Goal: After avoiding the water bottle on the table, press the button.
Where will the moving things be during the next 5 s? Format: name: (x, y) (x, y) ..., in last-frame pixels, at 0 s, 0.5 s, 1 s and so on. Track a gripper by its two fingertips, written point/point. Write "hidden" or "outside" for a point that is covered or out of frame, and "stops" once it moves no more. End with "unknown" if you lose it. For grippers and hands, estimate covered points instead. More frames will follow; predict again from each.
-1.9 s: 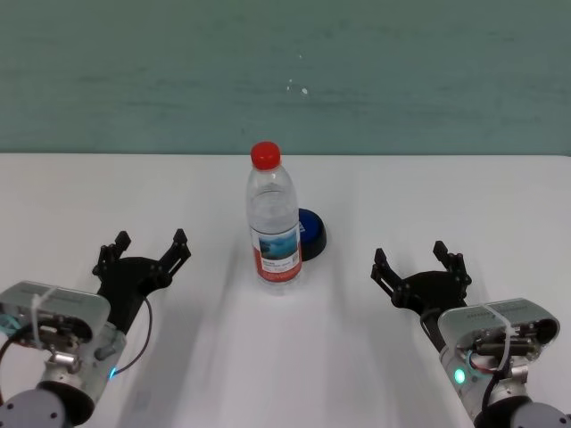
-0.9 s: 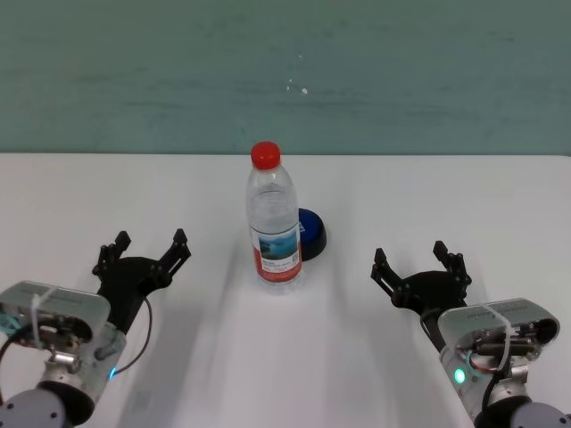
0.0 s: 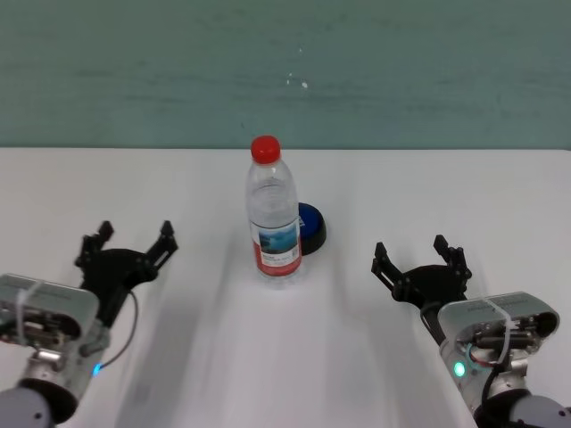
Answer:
robot's left gripper: (94, 218)/(156, 229) (69, 226)/(136, 241) (90, 233)/(158, 255) (142, 237)/(202, 266) (174, 239)/(226, 273) (188, 231)/(239, 267) (202, 225)/(251, 261) (203, 224)/(252, 259) (199, 221)/(249, 258) (180, 219)/(232, 258) (160, 216)/(213, 259)

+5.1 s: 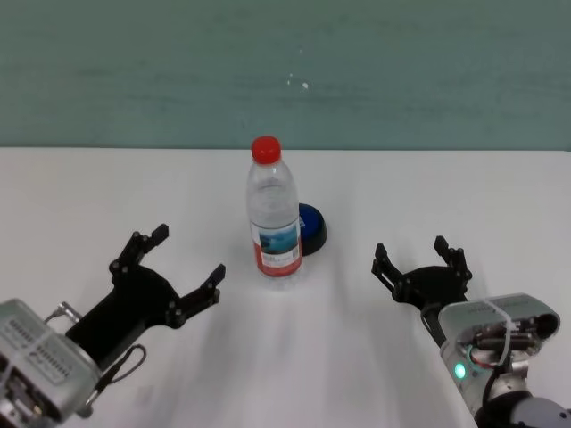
robot's left gripper: (157, 214)/(210, 258) (149, 198)/(200, 243) (140, 177)/(189, 221) (140, 163)/(187, 206) (149, 153)/(195, 195) (168, 144)/(211, 186) (184, 140)/(226, 180) (192, 140)/(233, 180) (197, 145)/(238, 183) (195, 155)/(237, 190) (197, 162)/(238, 195)

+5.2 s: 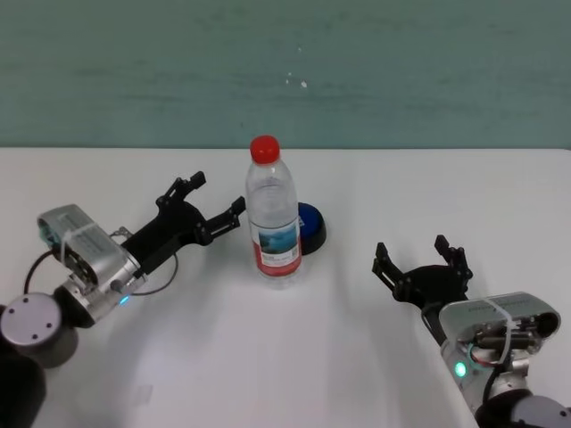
robot's left gripper: (197, 163)/(238, 196) (195, 170)/(235, 201) (196, 176)/(235, 207) (200, 173)/(239, 205) (201, 168)/(240, 200) (201, 166)/(239, 198) (204, 162)/(242, 193) (203, 159)/(241, 190) (187, 159)/(226, 189) (161, 167)/(204, 197) (150, 186)/(195, 217)

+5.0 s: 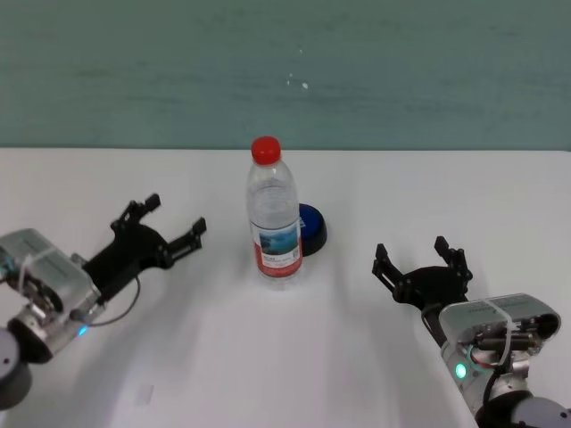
robot's left gripper: (151, 184)/(196, 215) (146, 207)/(193, 240) (141, 232)/(191, 263) (160, 245)/(212, 274) (193, 247)/(245, 276) (200, 246)/(253, 272) (191, 250)/(246, 272) (187, 253)/(242, 275) (179, 260)/(234, 286) (172, 263)/(226, 294) (175, 258)/(228, 291)

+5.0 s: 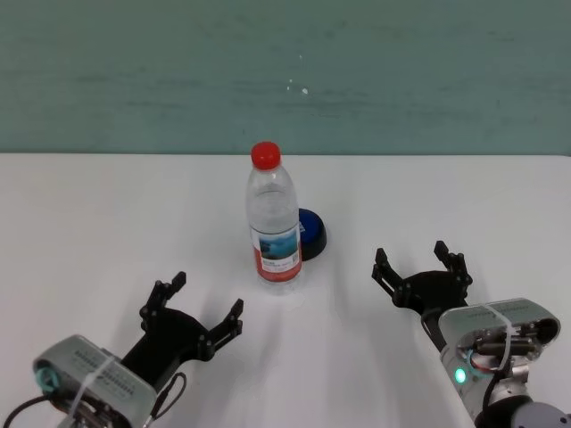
robot's right gripper: (366, 229)/(422, 223) (366, 229)/(422, 223) (366, 227)/(423, 221) (371, 209)/(429, 200) (360, 199)/(418, 183) (329, 216)/(383, 190) (306, 248)/(353, 213) (313, 259)/(357, 224) (328, 257)/(369, 224) (343, 251)/(381, 218) (361, 241)/(399, 208)

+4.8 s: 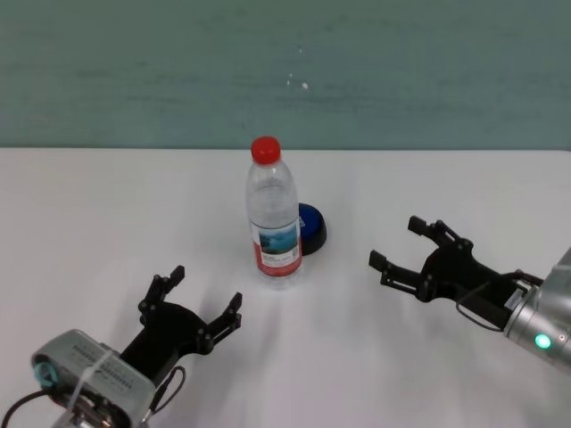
robot's right gripper: (354, 245)/(391, 212) (371, 236)/(409, 205) (374, 248)/(410, 217) (370, 263)/(405, 231) (370, 264)/(405, 232) (369, 256)/(403, 225) (369, 228)/(401, 199) (363, 205)/(395, 177) (356, 188)/(386, 161) (346, 177)/(376, 151) (333, 174)/(362, 149)

